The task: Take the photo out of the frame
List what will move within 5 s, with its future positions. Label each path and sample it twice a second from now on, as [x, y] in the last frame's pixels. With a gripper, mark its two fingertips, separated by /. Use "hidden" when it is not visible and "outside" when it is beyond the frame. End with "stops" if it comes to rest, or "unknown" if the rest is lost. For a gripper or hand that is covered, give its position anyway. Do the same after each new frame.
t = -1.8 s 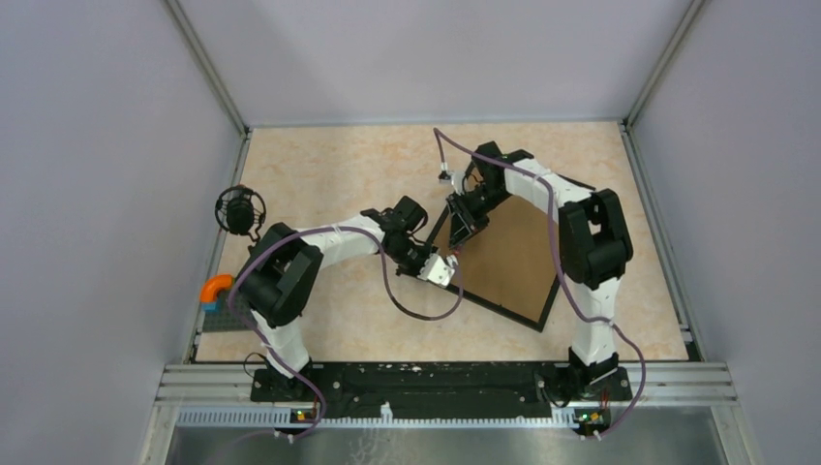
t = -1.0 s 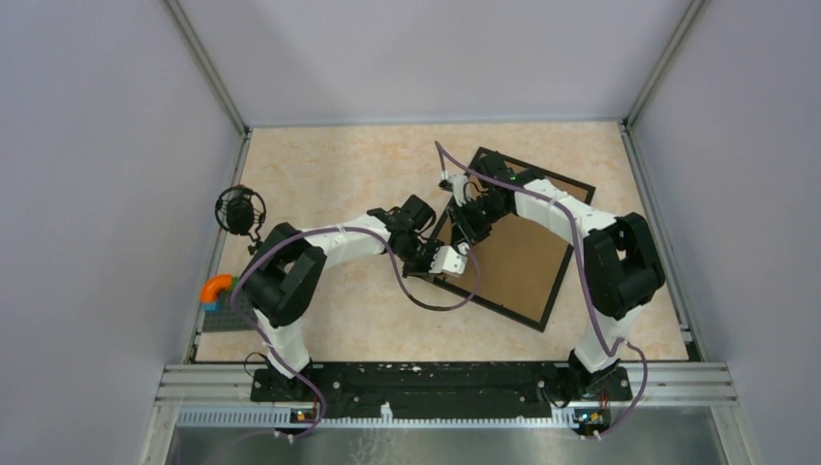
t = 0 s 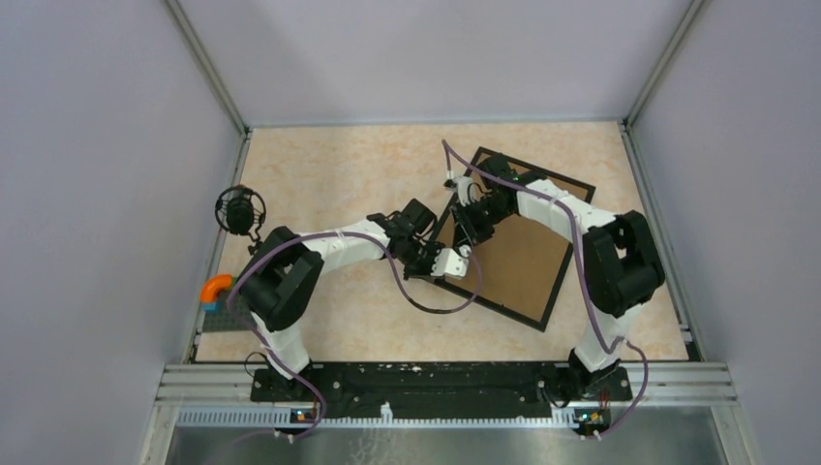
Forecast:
red and blue screwdriver: [464, 244] [497, 254] [520, 264] [521, 272] [520, 274] [519, 268] [521, 260] [525, 248] [548, 242] [569, 239] [576, 239]
robot's left gripper: [434, 280]/[433, 281] [436, 279]/[435, 281] [447, 287]/[441, 300] [471, 299]/[465, 312] [477, 301]/[475, 306] [480, 302]/[480, 302] [484, 300]/[484, 300] [481, 298]/[480, 302] [475, 191]/[483, 208] [456, 203]/[465, 212] [454, 210]/[454, 210]
robot's right gripper: [454, 255]/[456, 253] [484, 248]/[486, 247] [519, 260]/[521, 259] [519, 264]/[521, 264] [517, 271]/[520, 270] [514, 275]/[516, 273] [513, 277]/[515, 274] [517, 264]/[519, 262] [559, 229]/[562, 230] [574, 234]/[578, 234] [580, 232]/[584, 233]

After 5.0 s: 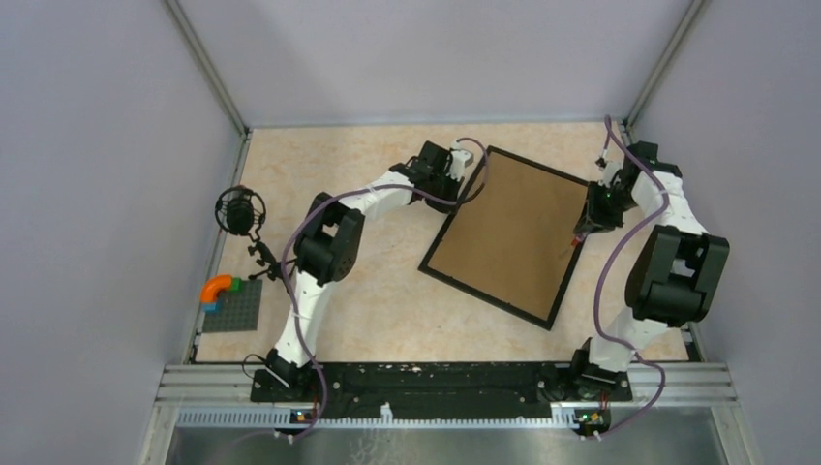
black picture frame with brown backing: [514, 232] [513, 236] [512, 238] [512, 238] [512, 238] [512, 238] [512, 238] [478, 235] [470, 237] stops
red and blue screwdriver: [576, 239] [545, 214] [566, 216] [587, 230] [580, 234] [622, 210] [600, 229] [558, 210] [555, 195] [522, 188] [489, 194]
robot's left gripper: [452, 212]/[452, 212] [421, 264]/[424, 264] [443, 191]/[455, 196] [454, 192]/[461, 196] [426, 209]/[426, 209] [423, 208]/[434, 214] [430, 208]/[441, 213] [410, 223]/[423, 225] [399, 226]/[415, 229] [470, 198]/[483, 223] [484, 220]/[485, 221]
robot's right gripper: [579, 232]/[583, 233] [529, 208]/[532, 208] [557, 195]/[560, 196] [579, 220]/[583, 222] [579, 215]/[583, 217] [619, 199]/[623, 199] [592, 220]/[596, 221] [546, 201]/[549, 201] [537, 207]/[540, 208] [496, 152]/[498, 153] [480, 171]/[482, 172]

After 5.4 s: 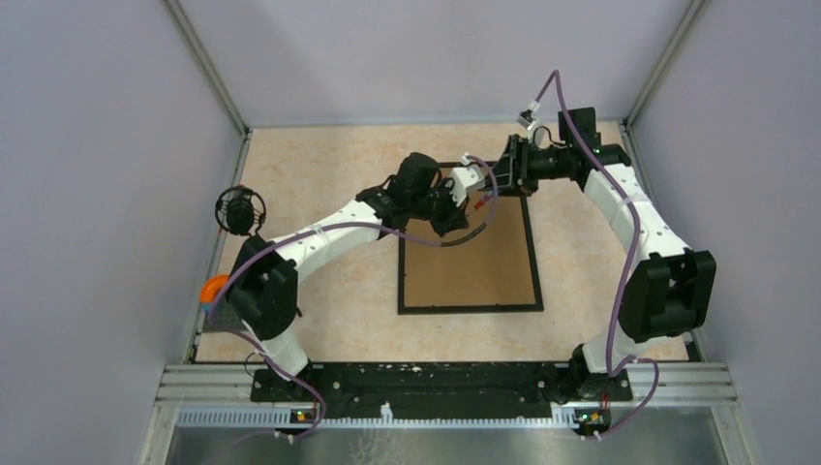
black picture frame with brown backing: [467, 238] [467, 238] [467, 238] [469, 237] [479, 232] [497, 222] [507, 218] [515, 215] stops
red and blue screwdriver: [481, 202] [480, 209] [478, 224] [480, 237] [491, 244] [495, 241] [486, 242] [500, 235] [505, 242] stops
robot's left gripper: [468, 224]/[468, 224] [464, 228]/[464, 228] [442, 207]/[456, 225] [387, 276]/[403, 275] [420, 277]/[424, 276] [432, 255]/[437, 253] [439, 260]/[445, 258] [463, 250]/[464, 249] [462, 251]/[467, 249] stops
robot's right gripper: [478, 187]/[488, 192] [481, 203]/[486, 206] [482, 203]/[485, 204] [483, 230]/[486, 231] [504, 237]/[507, 239] [497, 232]/[500, 233] [484, 243]/[487, 245] [514, 221]/[517, 222] [510, 240]/[513, 242] stops

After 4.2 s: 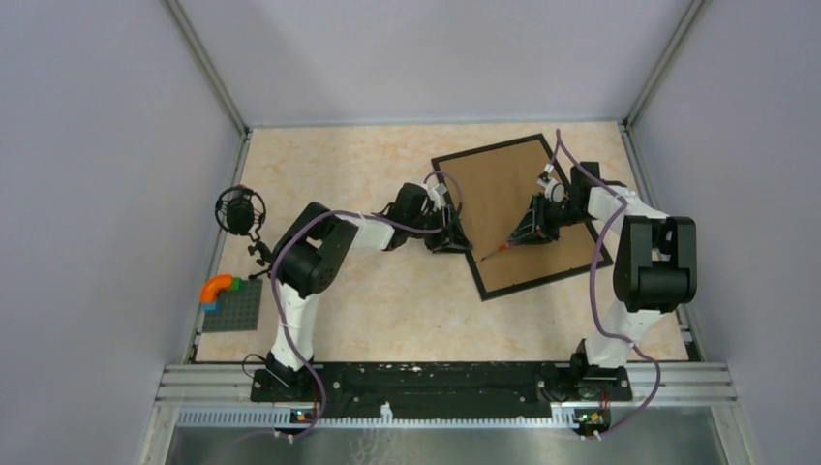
black picture frame with brown backing: [517, 215] [517, 215] [518, 215] [518, 215] [528, 219] [536, 222] stops
red and blue screwdriver: [504, 247] [504, 247] [504, 247] [504, 248] [503, 256] [504, 252] [509, 229] [514, 218] [512, 222] [510, 233] [509, 251]
robot's left gripper: [464, 250]/[472, 247] [459, 252]/[465, 250] [466, 250]/[475, 248] [466, 251]/[474, 248] [468, 247]/[475, 244] [471, 239]/[478, 237] [470, 242]/[480, 241] [473, 234]/[481, 236] [476, 262]/[482, 264] [459, 248]/[471, 253] [474, 246]/[484, 250]
robot's right gripper: [510, 240]/[513, 242] [510, 243]/[513, 244] [509, 243]/[512, 245] [509, 245]/[511, 247] [501, 259]/[504, 261] [497, 261]/[500, 262] [511, 245]/[514, 247] [513, 226]/[516, 228] [514, 229]/[516, 231] [518, 250]/[521, 251] [515, 264]/[518, 266]

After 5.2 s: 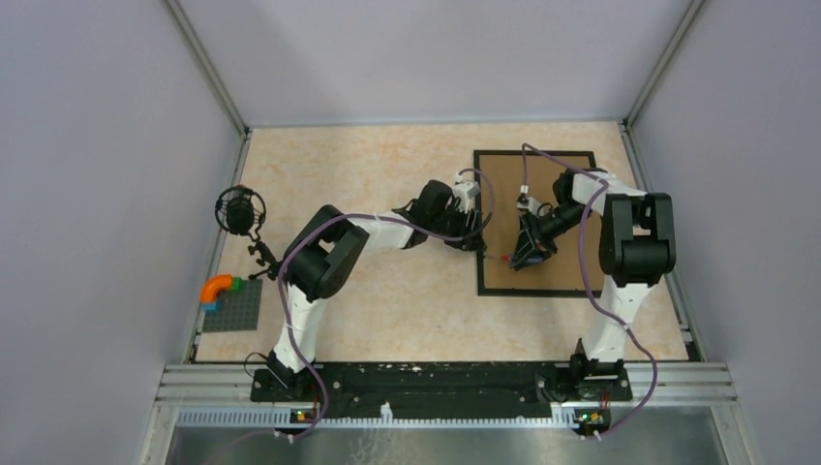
red and blue screwdriver: [508, 259] [505, 249] [503, 239] [500, 228] [498, 219] [500, 220] [514, 240] [519, 252] [513, 252] stops
robot's left gripper: [476, 244]/[486, 248] [470, 242]/[483, 247] [477, 218]/[482, 247] [489, 238]/[489, 238] [496, 235]/[496, 236] [500, 231]/[500, 231] [463, 228]/[474, 242] [464, 259]/[470, 262] [476, 261]/[479, 262] stops
robot's right gripper: [511, 268]/[514, 269] [509, 262]/[511, 263] [504, 241]/[506, 241] [496, 228]/[503, 230] [498, 209]/[506, 215] [494, 215]/[496, 216] [519, 238]/[522, 240] [523, 250]/[526, 253] [516, 244]/[518, 247] stops

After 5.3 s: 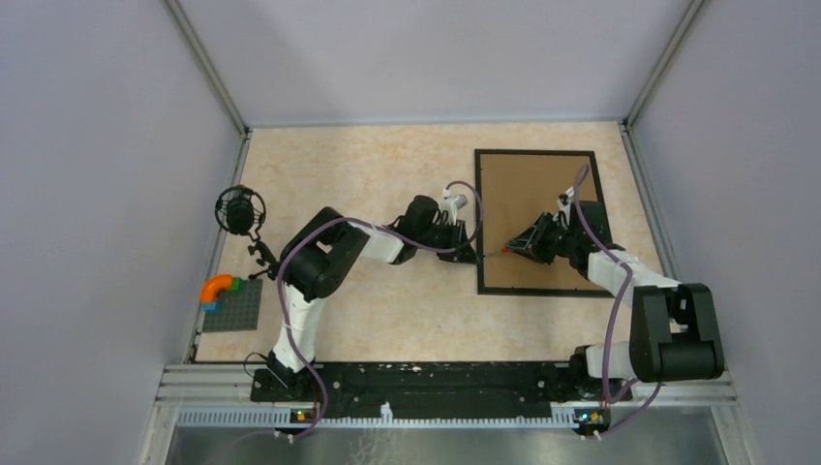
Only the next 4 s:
red and blue screwdriver: [507, 248] [502, 245] [498, 241] [500, 221] [503, 198] [509, 201] [511, 204] stops
robot's left gripper: [478, 261]/[480, 261] [478, 261]/[480, 261] [478, 261]/[480, 261] [472, 246]/[482, 249] [475, 221]/[485, 224] stops
robot's right gripper: [508, 245]/[511, 247] [500, 241]/[504, 243] [493, 241]/[497, 242] [499, 210]/[503, 211] [513, 197]/[516, 199] [509, 198]/[512, 200] [512, 200]/[515, 203] stops

